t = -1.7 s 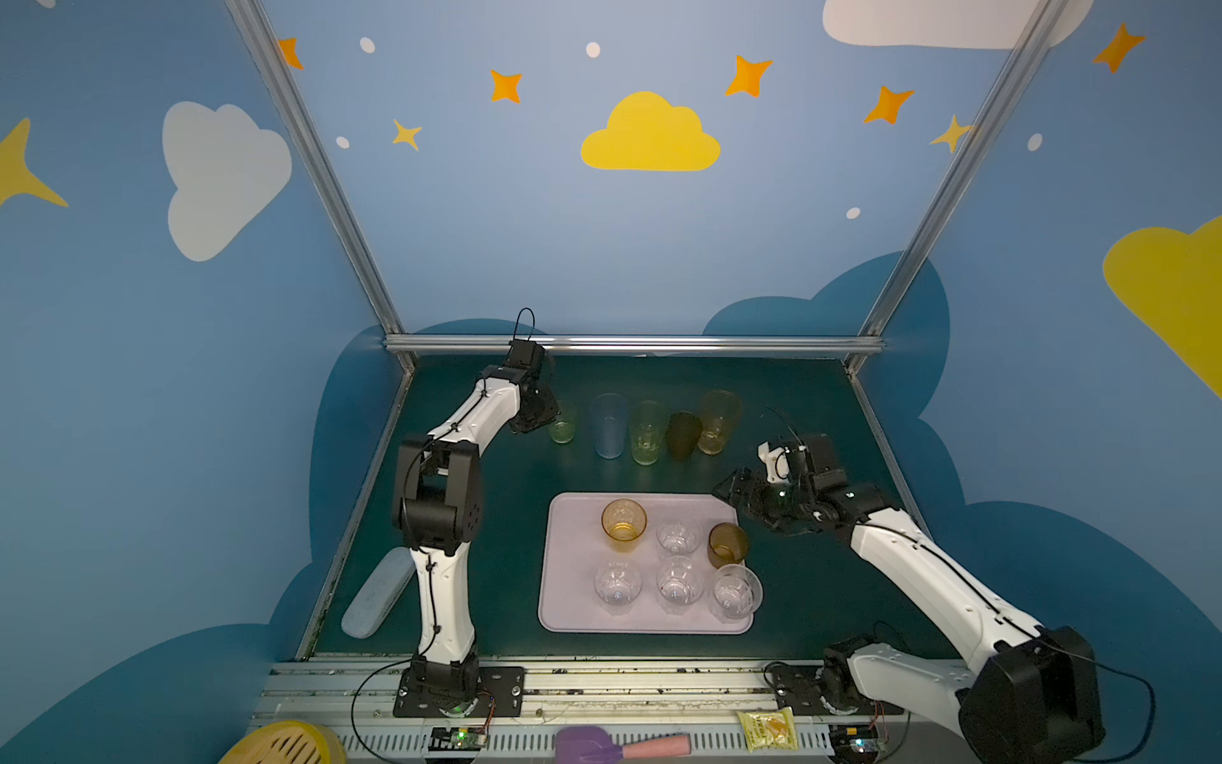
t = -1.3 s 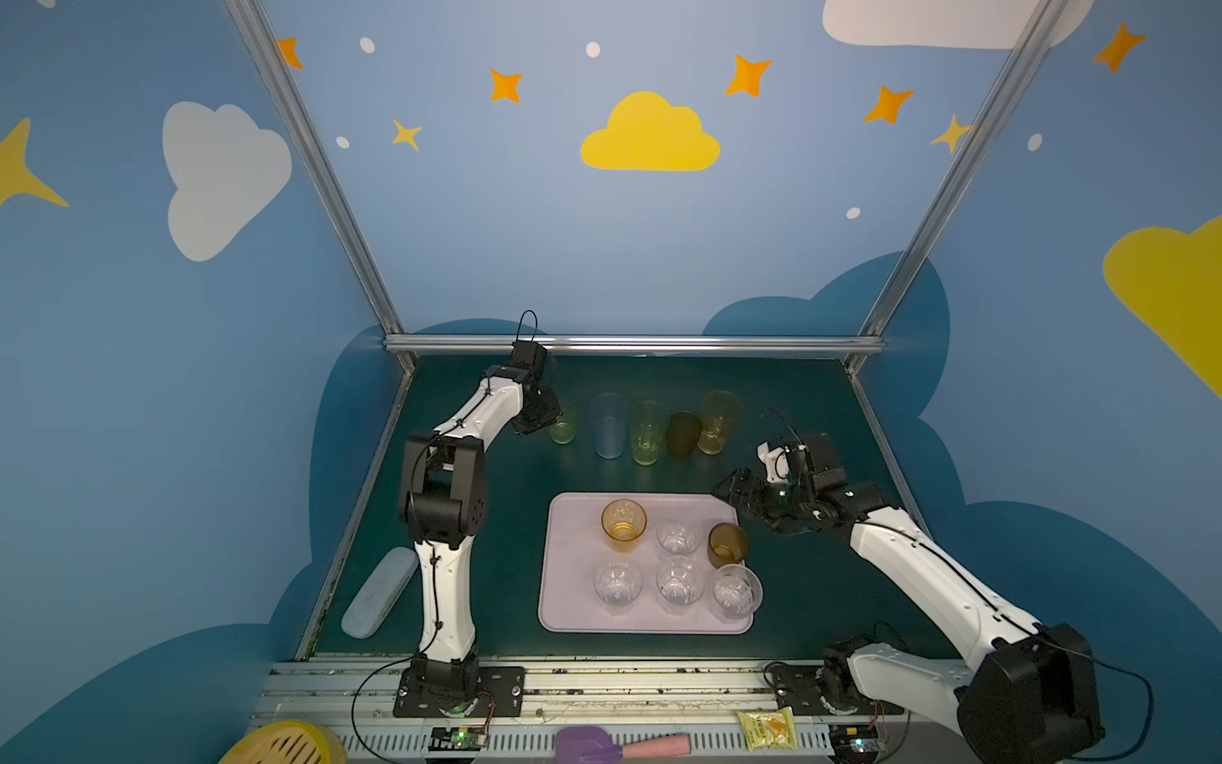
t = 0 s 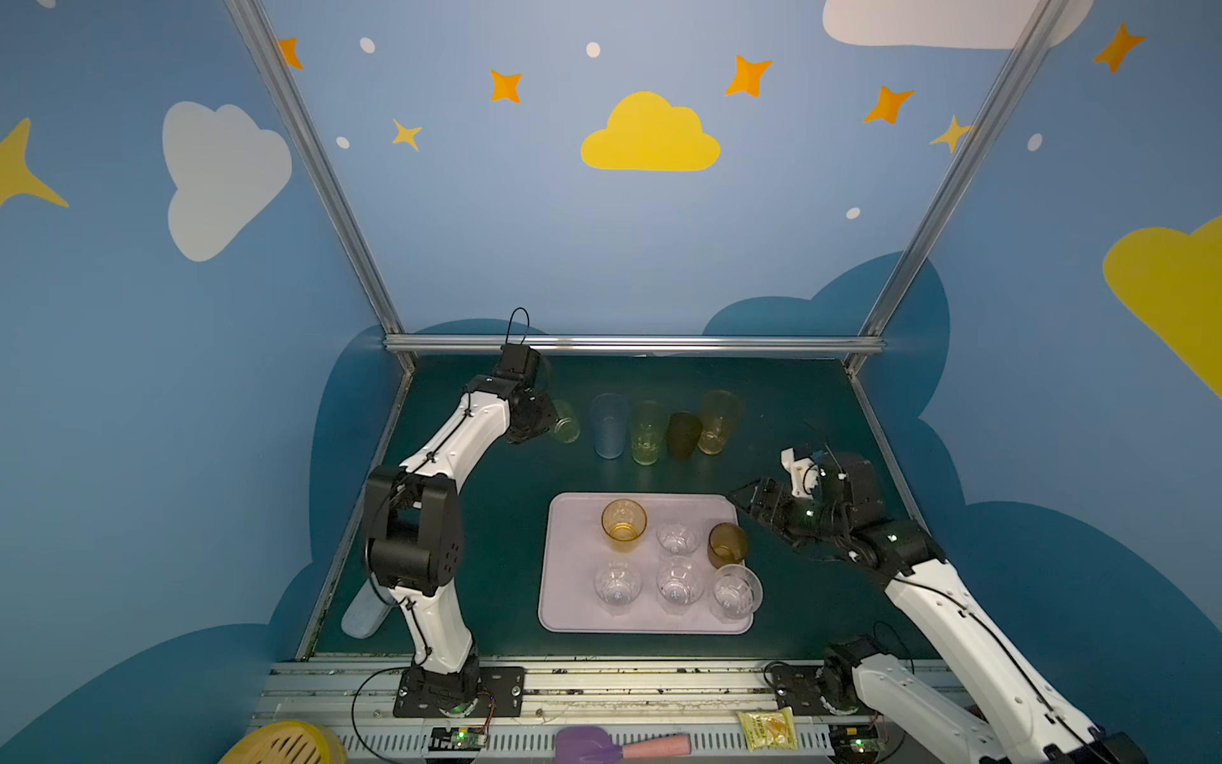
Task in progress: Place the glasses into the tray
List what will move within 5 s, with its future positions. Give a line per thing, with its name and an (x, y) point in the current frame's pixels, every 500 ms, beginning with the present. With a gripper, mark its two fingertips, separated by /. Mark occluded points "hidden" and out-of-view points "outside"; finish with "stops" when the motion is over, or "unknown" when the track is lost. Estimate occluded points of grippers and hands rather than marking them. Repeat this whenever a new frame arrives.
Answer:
short green glass: (563, 420) (559, 450) (556, 479) (559, 493) (564, 498) (567, 508) (566, 527) (559, 542) (556, 558) (563, 570) (565, 580)
robot's left gripper: (544, 424)/(544, 424) (541, 442)/(541, 442) (536, 485)/(536, 485) (540, 498)/(540, 498) (546, 501)/(546, 501) (548, 512)/(548, 512) (547, 532)/(547, 532) (541, 547)/(541, 547) (537, 563)/(537, 563) (544, 573)/(544, 573) (546, 581)/(547, 580)
robot's right gripper: (730, 494)/(755, 512) (736, 512)/(758, 529) (745, 533)/(767, 548) stops

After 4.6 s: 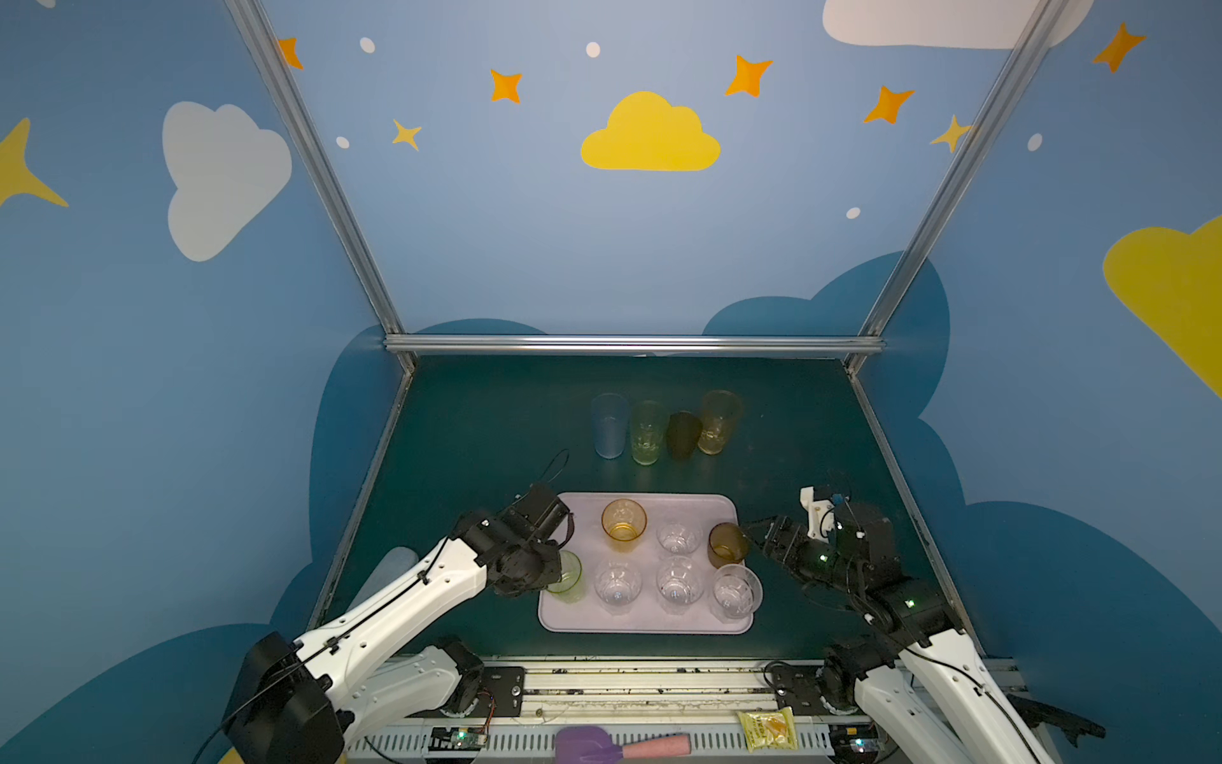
robot's left gripper: (545, 577)/(545, 577) (544, 581)/(551, 580) (528, 571)/(560, 568) (508, 542)/(561, 536) (501, 522)/(552, 514) (513, 500)/(562, 491) stops
robot's right gripper: (744, 525)/(767, 544) (745, 524)/(768, 543) (745, 524)/(768, 543) (745, 516)/(768, 536) (741, 484)/(766, 504) (719, 444)/(741, 465) (712, 429)/(731, 449) (696, 434)/(707, 446) (689, 436)/(697, 444) stops

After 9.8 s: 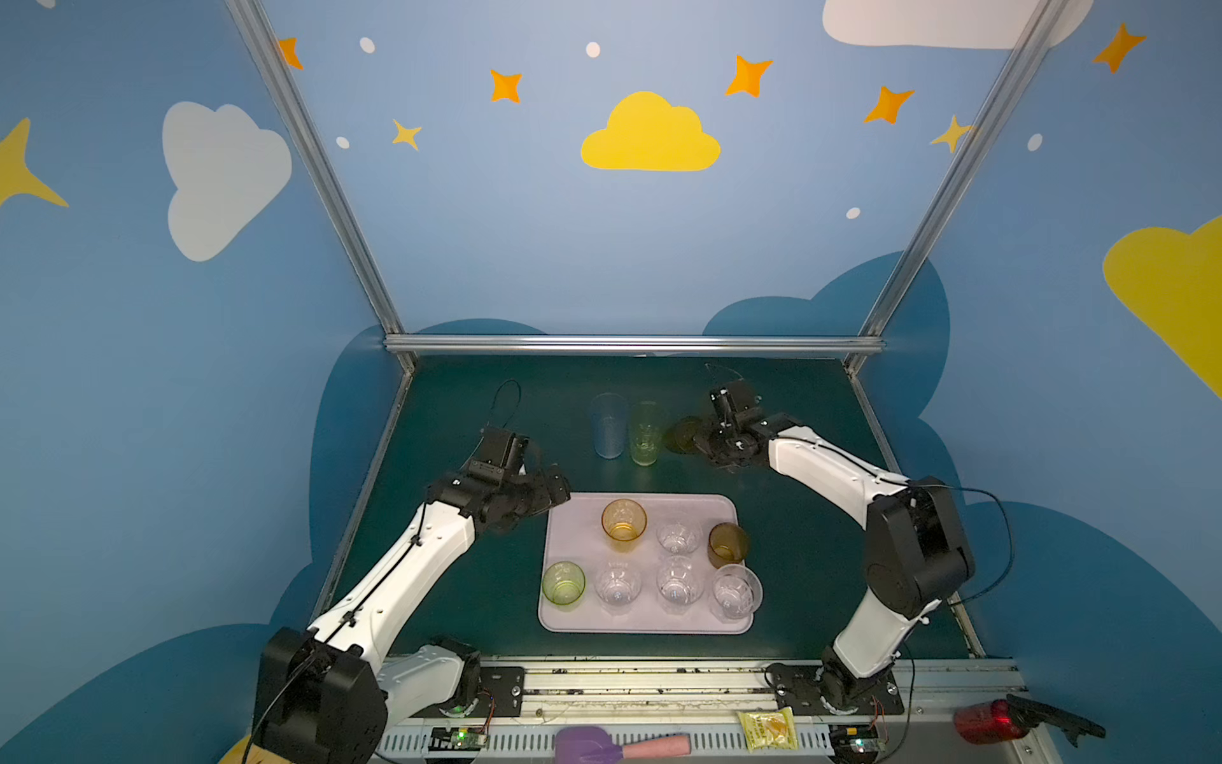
dark amber glass: (685, 435) (693, 437) (702, 447) (718, 453) (703, 451) (661, 451) (632, 469) (607, 486) (596, 497) (588, 506) (580, 516)
robot's left gripper: (525, 504)/(569, 488) (527, 503)/(570, 487) (525, 505)/(568, 489) (525, 505)/(567, 487) (523, 513)/(566, 496) (520, 518)/(563, 503) (516, 523)/(560, 510) (499, 530)/(546, 517) stops
robot's right gripper: (701, 445)/(701, 445) (706, 441)/(706, 441) (719, 457)/(719, 457) (740, 459)/(740, 459) (737, 455)/(737, 455) (678, 450)/(678, 450) (646, 462)/(646, 462) (626, 481)/(626, 481) (615, 493)/(615, 493) (602, 500)/(602, 499) (596, 512)/(596, 512)

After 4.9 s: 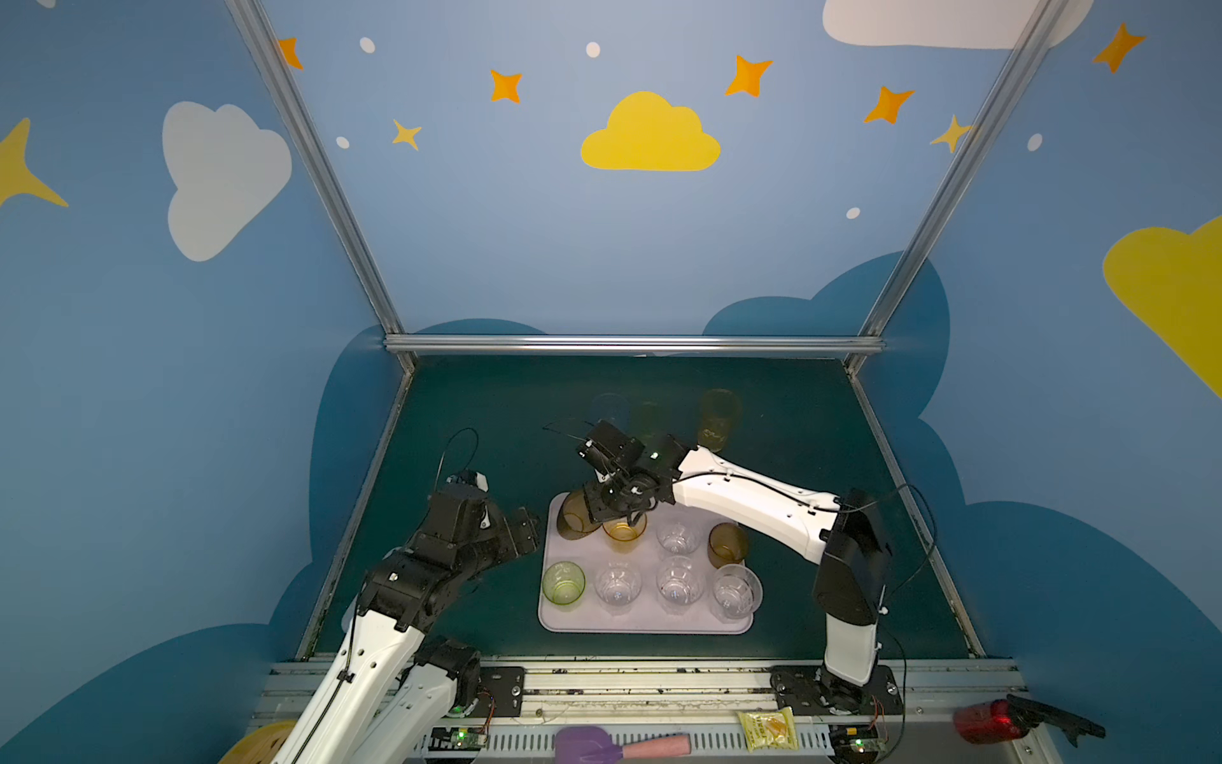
dark amber glass: (580, 514) (577, 524) (577, 530) stops
robot's left gripper: (492, 535)/(539, 522) (491, 534)/(538, 521) (490, 535)/(538, 523) (490, 535)/(538, 523) (489, 535)/(537, 522) (489, 535)/(536, 522) (489, 534)/(536, 522) (493, 533)/(539, 521) (501, 532)/(548, 523) (510, 509)/(559, 502) (542, 477)/(586, 465)
robot's right gripper: (597, 509)/(597, 509) (593, 519)/(593, 519) (591, 525)/(591, 525) (591, 531)/(591, 531) (584, 533)/(593, 531) (578, 527)/(589, 524) (580, 514)/(592, 511) (590, 490)/(603, 488) (614, 425)/(652, 426) (673, 410)/(714, 415) (732, 445)/(765, 455)

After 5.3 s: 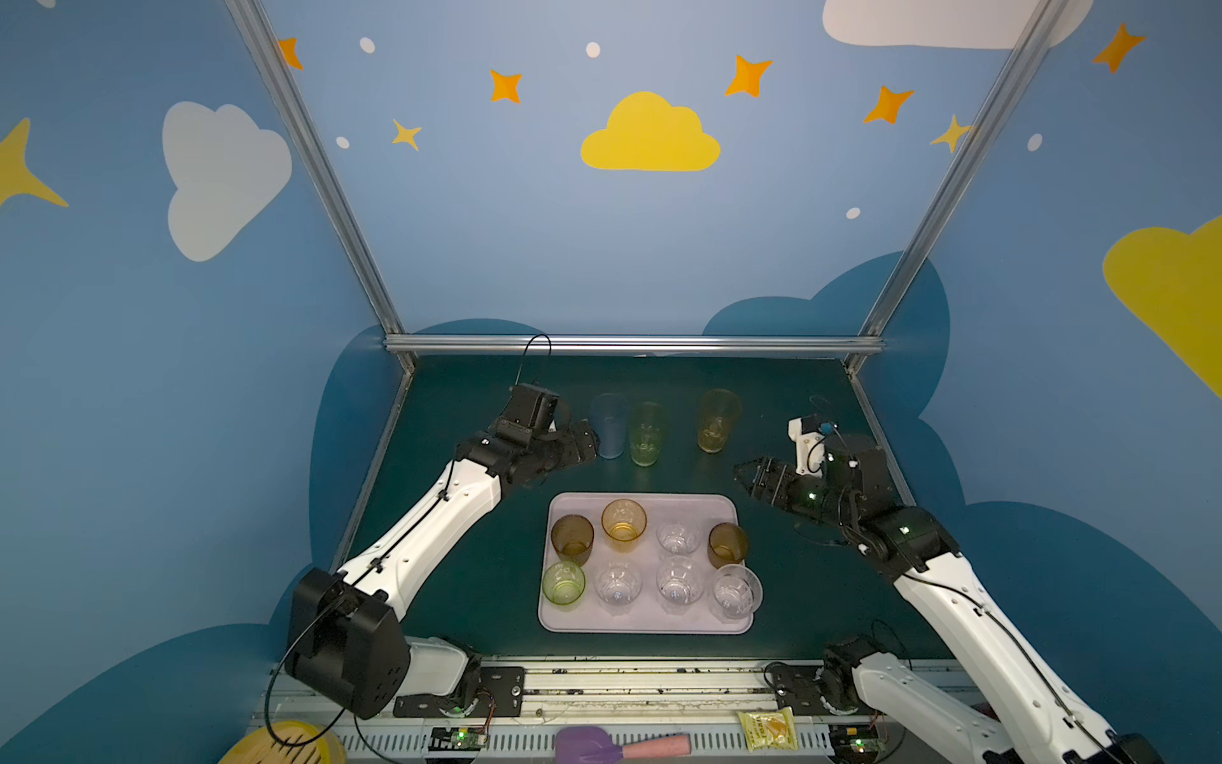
tall blue glass: (609, 424) (609, 424) (609, 424) (609, 424) (609, 424) (610, 423) (610, 423) (608, 423) (595, 429) (584, 438) (578, 447)
robot's left gripper: (554, 452)/(597, 440) (557, 425)/(597, 415) (572, 416)/(593, 411) (581, 407)/(597, 404) (585, 408)/(595, 407) (588, 405)/(592, 404) (589, 411)/(590, 411) (585, 411)/(586, 411) (574, 418)/(575, 418) (562, 425)/(563, 425) (554, 439)/(555, 439)
robot's right gripper: (735, 468)/(764, 478) (739, 485)/(764, 495) (733, 486)/(756, 495) (731, 493)/(755, 503) (732, 496)/(756, 506) stops

